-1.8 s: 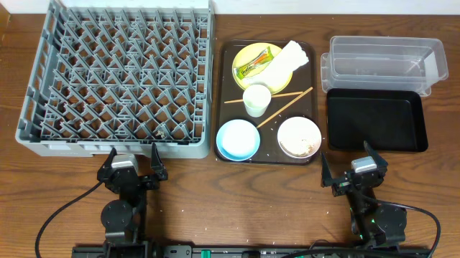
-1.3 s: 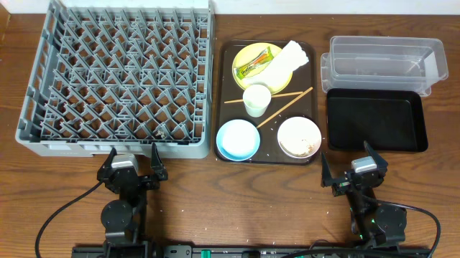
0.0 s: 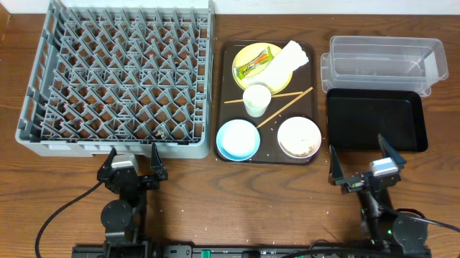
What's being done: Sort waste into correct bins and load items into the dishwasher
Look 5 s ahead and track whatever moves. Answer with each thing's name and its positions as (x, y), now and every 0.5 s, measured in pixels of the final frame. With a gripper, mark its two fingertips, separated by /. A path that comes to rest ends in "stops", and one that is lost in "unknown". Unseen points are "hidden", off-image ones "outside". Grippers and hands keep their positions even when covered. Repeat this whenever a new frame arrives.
green and yellow snack wrapper: (254, 62) (254, 62) (254, 62) (254, 62) (254, 62) (254, 62) (255, 62) (256, 62) (260, 66) (279, 52) (327, 48)
white paper napkin: (280, 66) (280, 66) (280, 66) (280, 66) (280, 66) (280, 66) (279, 66) (278, 66) (276, 67) (288, 59) (331, 58)
robot's right gripper: (331, 145)/(376, 134) (317, 113)/(357, 95) (299, 62)/(332, 53) (285, 40)/(314, 40) (252, 55)/(281, 63) (251, 64)/(279, 75) (247, 59)/(274, 71) (251, 59)/(272, 69) (267, 70)/(267, 70) (282, 57)/(282, 57) (369, 39)/(369, 39)

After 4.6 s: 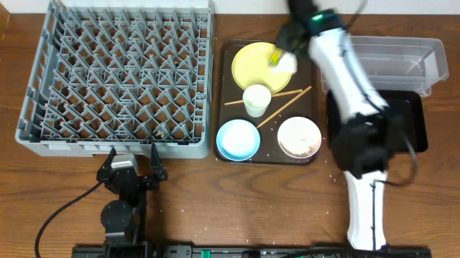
green and yellow snack wrapper: (283, 49) (338, 48) (379, 51) (362, 60) hidden (363, 59) stops
white paper napkin: (291, 57) (341, 59) (383, 64) (381, 79) stops
robot's right gripper: (295, 42)/(295, 42) (382, 45)/(382, 45) (391, 50)/(393, 56) (367, 40)/(388, 62) (296, 95)/(322, 100) (279, 140)/(295, 137) (275, 150)/(285, 147) (281, 156)/(288, 153) (280, 151)/(285, 149) (283, 149)/(283, 149) (277, 148)/(284, 144)

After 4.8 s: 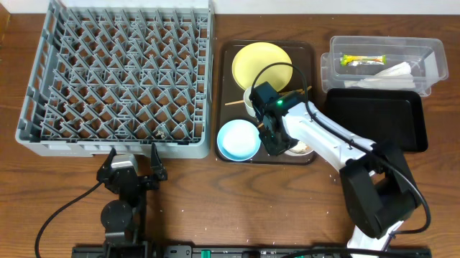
pale pink bowl: (298, 135) (297, 135) (297, 136) (298, 139) (333, 122) (362, 107) (361, 107) (368, 107) (380, 103) (375, 102) (373, 105)
leftover rice: (298, 136) (297, 136) (297, 137) (299, 140) (335, 125) (365, 112) hidden (368, 132) (375, 132) stops
robot's right gripper: (279, 147)/(282, 146) (275, 145)/(283, 141) (275, 147)/(281, 145) (280, 150)/(280, 150) (312, 119)/(312, 119) (354, 100)/(354, 100) (355, 100)/(355, 100) (374, 100)/(374, 100) (389, 97)/(389, 97) (378, 95)/(378, 95) (376, 99)/(376, 99)

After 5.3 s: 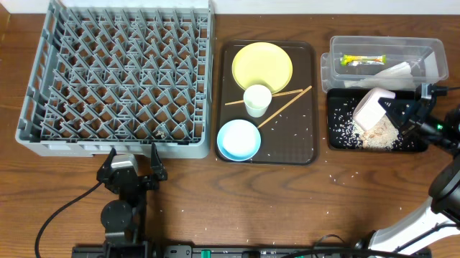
pale pink bowl: (373, 109) (372, 113) (343, 116) (307, 122) (299, 136) (298, 139) stops
robot's right gripper: (379, 101)/(379, 101) (388, 104)/(388, 104) (335, 109)/(335, 109) (282, 129)/(282, 129) (280, 137)/(280, 137) (271, 147)/(287, 145) (262, 119)/(278, 117) (264, 104)/(282, 102) (262, 98)/(279, 96) (261, 92)/(276, 90) (262, 107)/(273, 106)

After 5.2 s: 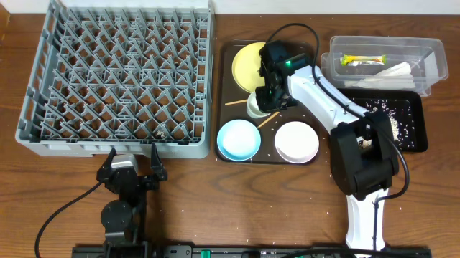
white cup: (260, 102) (274, 86) (289, 63) (282, 67) (262, 85) (229, 97) (228, 99) (227, 101) (228, 104) (230, 103) (226, 96)
robot's left gripper: (115, 148)/(153, 144) (116, 149)/(152, 142) (133, 114)/(164, 106) (195, 96)/(206, 82) (217, 114)/(221, 95) (222, 112)/(226, 98) (223, 108)/(225, 98) (222, 106)/(225, 96) (222, 103)/(225, 96) (222, 102)/(224, 96) (218, 97)/(222, 90)
robot's right gripper: (266, 108)/(268, 108) (280, 89)/(280, 89) (295, 67)/(295, 67) (284, 66)/(284, 66) (256, 86)/(256, 86) (225, 99)/(225, 99) (224, 102)/(224, 102) (222, 103)/(222, 103) (223, 108)/(223, 108) (222, 102)/(228, 101) (262, 81)/(277, 88)

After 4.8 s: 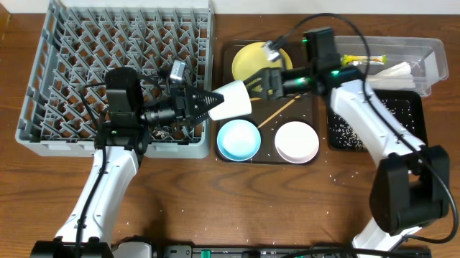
white cup: (229, 101) (221, 87) (195, 94) (188, 118) (183, 130) stops
robot's left gripper: (220, 100)/(224, 93) (210, 89)/(216, 81) (167, 98)/(184, 85) (167, 116)/(190, 110) (171, 126)/(193, 121) (166, 110)/(197, 102) (158, 112)/(192, 103) (154, 117)/(188, 107) (156, 116)/(189, 106) stops
robot's right gripper: (239, 88)/(251, 90) (270, 89)/(290, 96) (286, 88)/(315, 90) (289, 90)/(317, 91) (289, 93)/(317, 94) (290, 94)/(317, 95) (262, 109)/(283, 107) (248, 141)/(268, 140) (252, 144)/(263, 143) (248, 145)/(256, 145) (254, 142)/(261, 142)

